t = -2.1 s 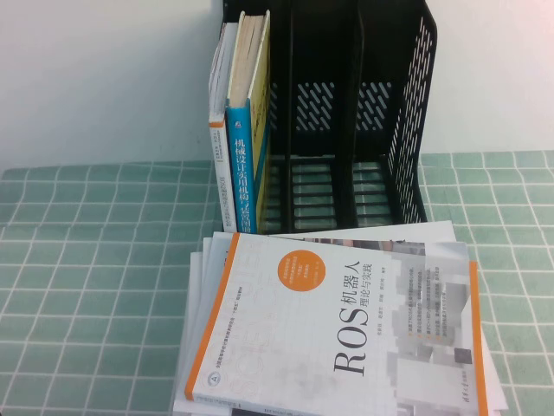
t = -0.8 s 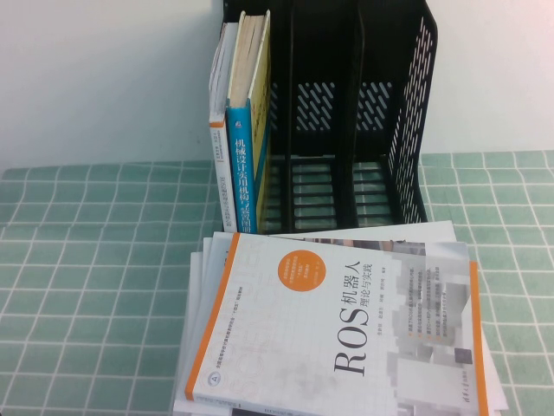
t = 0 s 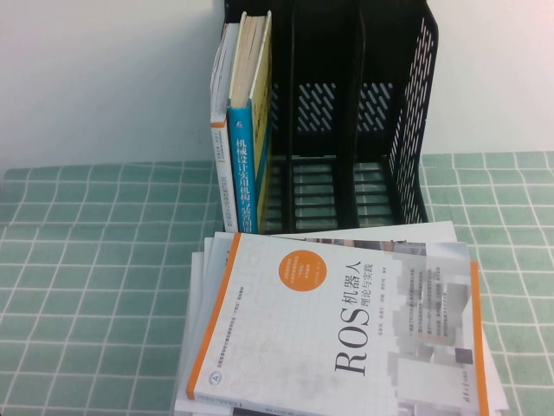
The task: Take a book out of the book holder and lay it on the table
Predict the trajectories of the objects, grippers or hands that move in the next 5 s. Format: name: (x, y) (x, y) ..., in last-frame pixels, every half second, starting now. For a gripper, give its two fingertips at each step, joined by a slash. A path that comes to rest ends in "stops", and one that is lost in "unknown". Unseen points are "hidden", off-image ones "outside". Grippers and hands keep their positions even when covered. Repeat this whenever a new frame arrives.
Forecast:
robot's left gripper: outside outside outside outside outside outside outside (112, 64)/(112, 64) (272, 163)/(272, 163) (264, 150)/(264, 150) (211, 131)/(211, 131)
robot's right gripper: outside outside outside outside outside outside outside outside (425, 113)/(425, 113) (331, 187)/(331, 187) (302, 184)/(310, 178)

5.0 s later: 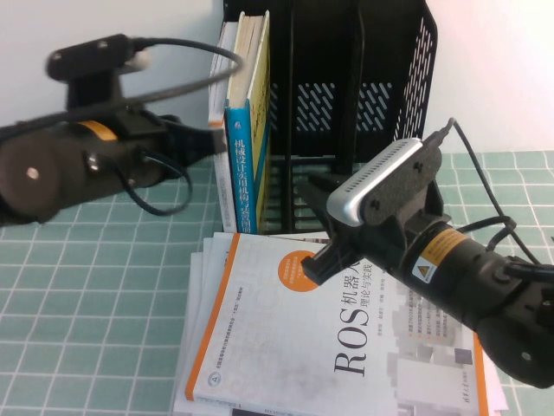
yellow book with blue spine: (248, 124) (248, 124) (248, 124) (250, 124) (251, 123) (255, 122) (267, 120) (288, 104) (322, 77) (378, 63) (350, 229)
thin white book with orange trim: (224, 127) (224, 127) (224, 127) (223, 127) (223, 127) (222, 127) (227, 127) (235, 127) (249, 131) (279, 140) (286, 135)
robot's left gripper: (211, 131)/(211, 131) (241, 154)/(241, 154) (255, 128)/(255, 128) (249, 131)/(249, 131) (247, 127)/(247, 127) (247, 126)/(247, 126) (251, 134)/(251, 134) (216, 39)/(216, 39) (185, 6)/(185, 6) (140, 42)/(140, 42) (46, 155)/(46, 155)
robot's right gripper: (302, 184)/(310, 178) (270, 168)/(300, 150) (268, 186)/(298, 168) (251, 170)/(281, 155) (239, 159)/(268, 144) (240, 151)/(270, 137) (258, 136)/(280, 128) (283, 99)/(304, 95) outside outside (264, 253)/(266, 220)

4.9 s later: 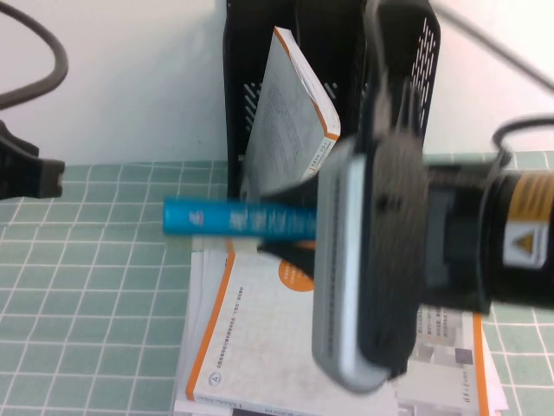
yellow book with blue spine: (342, 217) (381, 281) (360, 279) (360, 320) stops
robot's left gripper: (39, 153)/(39, 153) (106, 187)/(106, 187) (127, 212)/(127, 212) (150, 188)/(150, 188) outside outside outside outside outside (32, 375)/(32, 375) (32, 376)/(32, 376)
robot's right gripper: (260, 224)/(263, 190) (286, 320)/(287, 289) (265, 329)/(271, 293) outside/(296, 411) (336, 283)/(337, 282) (467, 134)/(467, 134) outside outside outside outside outside

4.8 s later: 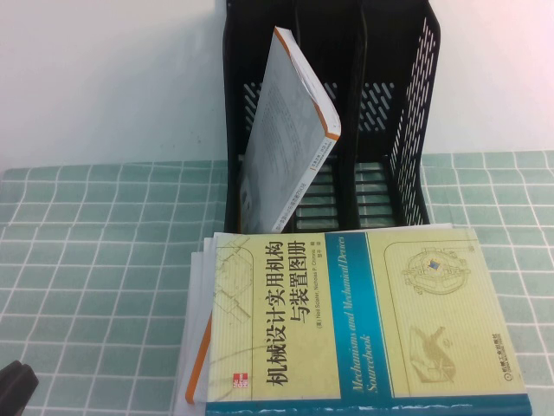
robot's left gripper: (32, 375)/(32, 375) (57, 401)/(57, 401) outside outside stops

